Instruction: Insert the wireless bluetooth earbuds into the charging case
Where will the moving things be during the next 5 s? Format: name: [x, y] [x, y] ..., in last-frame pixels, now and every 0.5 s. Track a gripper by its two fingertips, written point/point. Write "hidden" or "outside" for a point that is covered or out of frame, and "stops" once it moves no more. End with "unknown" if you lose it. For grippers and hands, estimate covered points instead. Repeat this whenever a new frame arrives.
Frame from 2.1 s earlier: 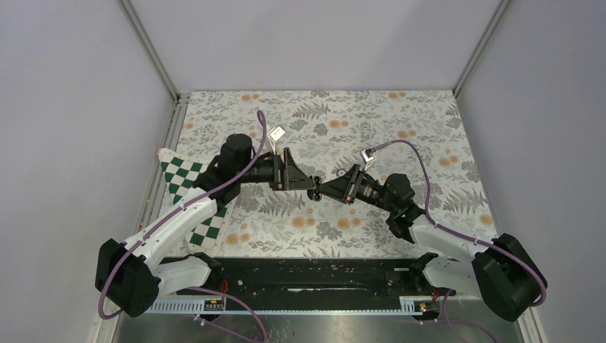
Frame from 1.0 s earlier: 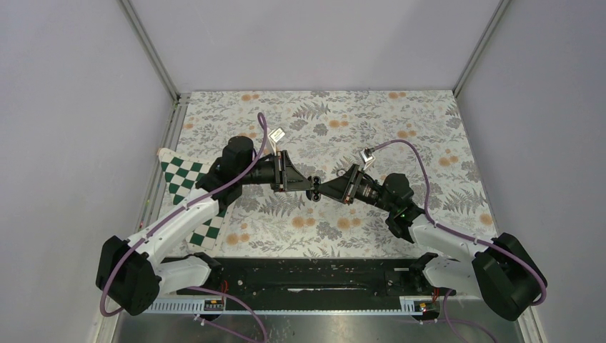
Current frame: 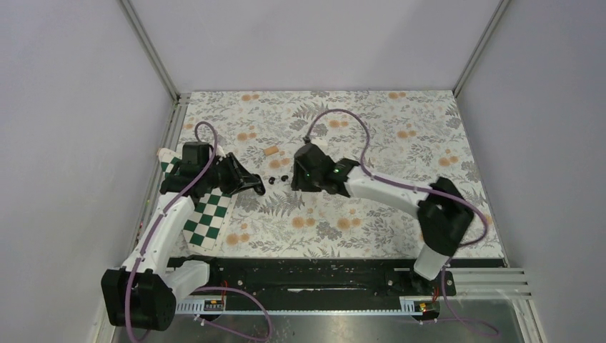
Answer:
black charging case: [258, 186] [254, 186] [253, 187] [255, 189] [262, 192] [272, 196] stops
robot's left gripper: [255, 184]/[259, 181] [251, 186]/[255, 183] [249, 186]/[252, 182] [249, 186]/[253, 183] [264, 191]/[267, 189] [273, 195]/[276, 193] stops
robot's right gripper: [292, 185]/[303, 185] [275, 173]/[284, 173] [280, 178]/[288, 179] [285, 178]/[289, 178] [327, 215]/[331, 215] [335, 221]/[347, 219] [324, 226]/[332, 223] [331, 226]/[337, 223] [332, 225]/[338, 222] [335, 223]/[341, 221] [340, 222]/[341, 221]

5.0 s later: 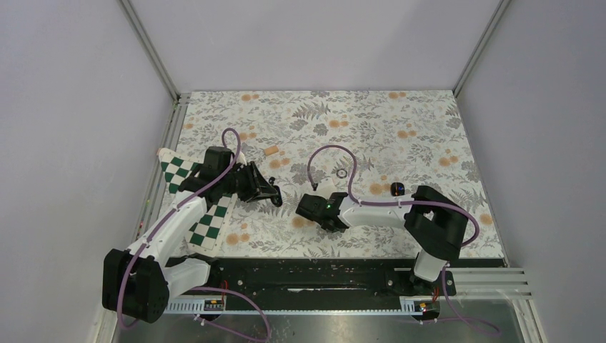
black charging case: [276, 196] [276, 196] [289, 197] [296, 198] stops
first black earbud: hidden hidden [339, 202] [330, 200] [313, 195] [301, 191] [299, 191] [299, 192] [299, 192] hidden hidden
robot's left gripper: [273, 194]/[276, 192] [273, 194]/[276, 192] [283, 194]/[286, 192] [295, 196]/[298, 195] stops
robot's right gripper: [340, 222]/[341, 221] [341, 221]/[341, 221] [341, 207]/[341, 207] [333, 199]/[333, 199] [316, 191]/[316, 191] [305, 187]/[305, 187] [302, 188]/[302, 188] [302, 186]/[302, 186] [304, 188]/[304, 188] [302, 187]/[302, 187] [298, 185]/[304, 186]

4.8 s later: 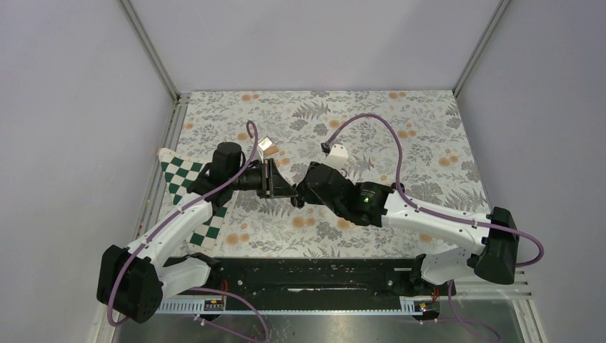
black charging case: [297, 196] [290, 193] [261, 178] [245, 169] [239, 167] [242, 168] stops
robot's left gripper: [296, 194]/[298, 193] [295, 195]/[298, 194] [257, 178]/[260, 175] [237, 165]/[240, 161] [232, 165]/[234, 160] [235, 167]/[237, 163] stops
robot's right gripper: [299, 186]/[303, 186] [309, 182]/[317, 183] [299, 191]/[310, 191] [266, 181]/[275, 182] [261, 176]/[269, 177] [279, 187]/[286, 188] [292, 194]/[301, 194] [280, 180]/[290, 179] stops

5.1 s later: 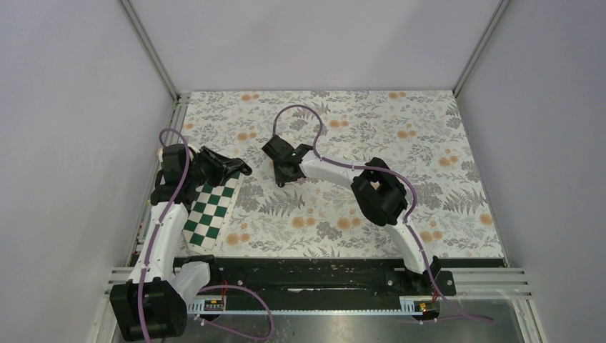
black charging case: [244, 168] [244, 169] [246, 169] [255, 173] [262, 176] stops
robot's left gripper: [238, 167]/[241, 162] [239, 168]/[241, 163] [239, 167]/[241, 163] [257, 174]/[260, 170] stops
robot's right gripper: [280, 180]/[286, 179] [281, 181]/[284, 181] [299, 191]/[302, 191] [338, 212]/[342, 213] [345, 213]/[354, 214] [333, 219]/[340, 218] [333, 218]/[340, 216] [332, 215]/[342, 214] [332, 214]/[338, 217] [333, 213]/[337, 216] [338, 210]/[342, 213]

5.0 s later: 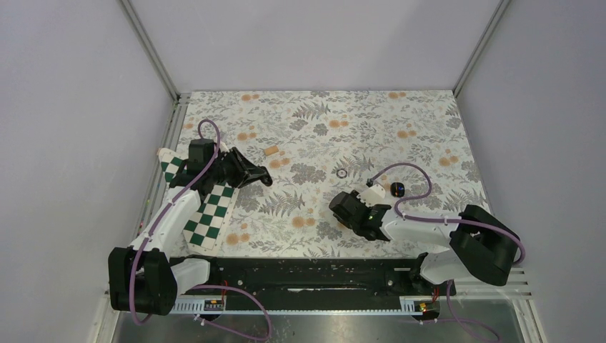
black charging case: [265, 176] [265, 176] [265, 176] [265, 176] [268, 178] [285, 186] [293, 188] stops
second black earbud: hidden hidden hidden hidden hidden [331, 199] [318, 201] [306, 196] [298, 192] hidden hidden
robot's left gripper: [261, 175]/[264, 172] [261, 175]/[264, 172] [261, 175]/[264, 172] [261, 175]/[264, 172] [262, 176]/[265, 173] [287, 186]/[289, 184] stops
robot's right gripper: [338, 209]/[343, 213] [337, 210]/[343, 214] [335, 206]/[340, 209] [335, 206]/[337, 207] [336, 204]/[336, 204] [332, 198]/[332, 198] [319, 201]/[319, 201] [305, 190]/[305, 190] [302, 190]/[302, 190] [299, 190]/[299, 190] [295, 189]/[295, 189]

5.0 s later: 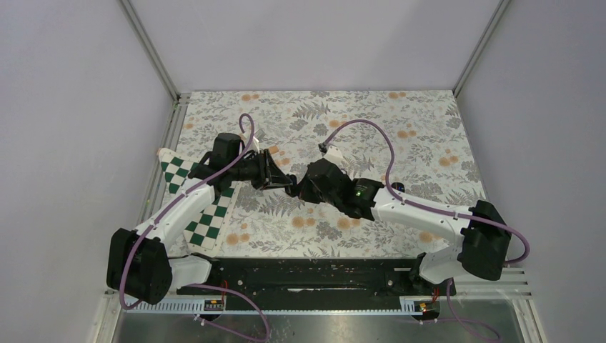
black charging case: [292, 186] [292, 186] [289, 181] [297, 178] [304, 175] [307, 175] [308, 177] [309, 180] [309, 181] [310, 180] [312, 176]
robot's left gripper: [289, 184]/[292, 182] [288, 184]/[291, 182] [287, 180]/[290, 178] [299, 170]/[300, 169] [304, 173]/[305, 171] [305, 173]/[306, 172] [306, 175]/[306, 174] [306, 180]/[308, 178] [307, 180]/[308, 179] [308, 178]/[309, 177] [310, 173]/[310, 172]
robot's right gripper: [295, 189]/[295, 189] [291, 188]/[298, 190] [305, 182]/[321, 185] [315, 187]/[324, 193] [302, 178]/[308, 184] [305, 174]/[309, 179] [309, 176]/[314, 181] [313, 180]/[317, 184] [309, 180]/[313, 184] [320, 180]/[323, 183] [325, 179]/[327, 179]

